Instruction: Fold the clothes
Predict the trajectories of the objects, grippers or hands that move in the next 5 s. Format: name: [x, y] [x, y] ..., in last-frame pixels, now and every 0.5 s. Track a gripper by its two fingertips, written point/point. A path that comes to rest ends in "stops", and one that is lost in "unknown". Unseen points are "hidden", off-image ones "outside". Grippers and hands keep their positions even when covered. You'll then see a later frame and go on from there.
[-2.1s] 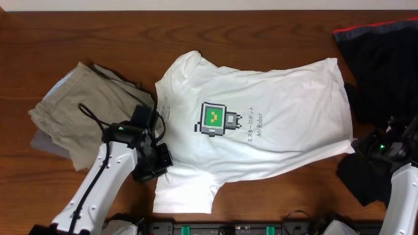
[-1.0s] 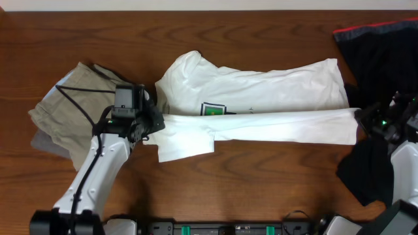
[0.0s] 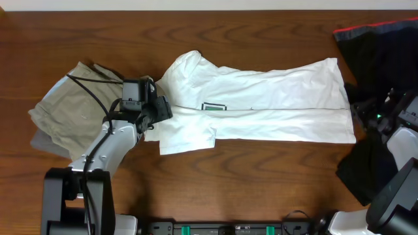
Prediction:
robot's left gripper: [150, 110]/[170, 105] [154, 118]/[172, 113] [161, 121]/[172, 118] [159, 125]/[170, 123] [153, 128]/[165, 126] [157, 130]/[167, 128] [165, 125]/[166, 125] [163, 116]/[166, 116] [160, 125]/[165, 124] [163, 118]/[164, 118] [164, 106]/[165, 106]
robot's right gripper: [354, 103]/[359, 110] [334, 106]/[340, 113] [308, 108]/[316, 113] [310, 109]/[318, 114] stops

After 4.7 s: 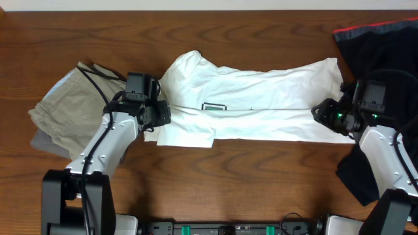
robot's left gripper: [163, 114]/[164, 114] [164, 103]/[165, 103] [163, 99]/[164, 99] [156, 108]/[168, 106] [188, 120]/[200, 122] [197, 113]/[209, 120] [208, 113]/[220, 121] [210, 117]/[220, 125] [212, 118]/[213, 119] [214, 108]/[215, 109] [208, 109]/[215, 115]
robot's right gripper: [313, 110]/[321, 115] [313, 109]/[321, 114] [313, 109]/[321, 114] [307, 109]/[317, 115] [299, 108]/[310, 114] [299, 109]/[310, 114] [299, 109]/[310, 115] [300, 109]/[311, 115] [300, 109]/[311, 115] [300, 109]/[311, 115] [301, 115]/[310, 120]

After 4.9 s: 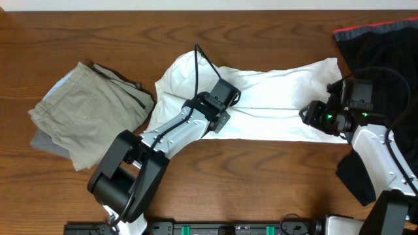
robot's left gripper: [208, 108]/[215, 114] [211, 111]/[212, 112] [211, 111]/[212, 112] [211, 111]/[212, 112] [211, 110]/[213, 112] [211, 110]/[213, 112] [210, 111]/[212, 113] [205, 108]/[217, 116] [194, 91]/[223, 106] [175, 85]/[204, 92] [168, 55]/[194, 60]
robot's right gripper: [300, 113]/[311, 118] [291, 127]/[292, 127] [288, 115]/[288, 115] [293, 106]/[296, 107] [318, 121]/[321, 124] [332, 98]/[333, 99] [339, 122]/[346, 131] [347, 124]/[352, 133] [350, 122]/[353, 126] [353, 91]/[354, 93] [348, 58]/[359, 68]

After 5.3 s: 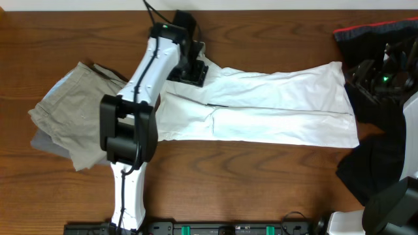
robot's left gripper: [183, 79]/[203, 84] [185, 85]/[202, 90] [177, 72]/[191, 77] [184, 73]/[194, 80] [179, 73]/[188, 79] [183, 78]/[184, 79] [181, 73]/[182, 73] [179, 59]/[180, 59] [183, 61]/[183, 62] [180, 58]/[181, 58] [179, 57]/[180, 57]
robot's right gripper: [345, 73]/[358, 83] [341, 82]/[353, 92] [334, 81]/[346, 91] [335, 77]/[348, 87] [336, 76]/[349, 87] [336, 77]/[349, 87] [339, 77]/[353, 87] [349, 69]/[364, 78] [334, 71]/[347, 78] [331, 65]/[342, 70] [330, 66]/[334, 67]

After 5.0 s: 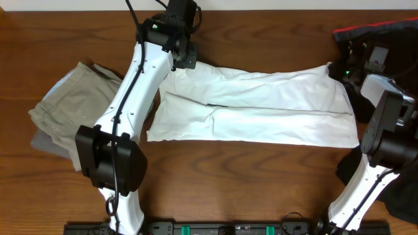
white printed T-shirt: [253, 105] [255, 104] [257, 104] [255, 109] [253, 114] [252, 117] stops
robot's left gripper: [179, 57]/[180, 57] [179, 59]/[180, 59] [177, 62]/[177, 62] [170, 83]/[171, 83] [165, 108]/[166, 109] [164, 117]/[165, 117] [155, 116]/[176, 117] [176, 125]/[194, 129] [166, 135]/[179, 136] [167, 142]/[179, 143] [173, 151]/[175, 151]
robot's right gripper: [331, 66]/[333, 67] [352, 62]/[352, 62] [358, 68]/[358, 68] [346, 88]/[346, 88] [346, 113]/[346, 113] [357, 117]/[357, 117] [351, 110]/[362, 116] [304, 94]/[315, 97] stops

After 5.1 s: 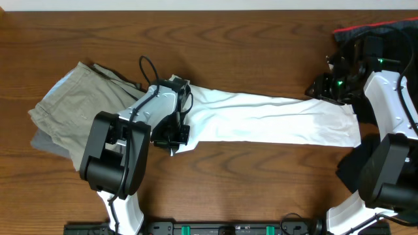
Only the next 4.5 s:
robot's left gripper: [173, 153]/[174, 153] [182, 114]/[183, 114] [185, 90]/[188, 90] [172, 107]/[189, 108] [186, 119]/[202, 121] [200, 125]/[201, 125] [210, 98]/[211, 98] [197, 102]/[219, 103] [178, 104]/[201, 103] [190, 105]/[209, 108]
robot's right gripper: [306, 92]/[318, 96] [306, 92]/[318, 96] [306, 91]/[318, 95] [305, 93]/[318, 97] [305, 93]/[318, 98] [305, 93]/[318, 97] [306, 91]/[318, 95] [307, 92]/[321, 96] [338, 95]/[355, 103] [336, 95]/[344, 100]

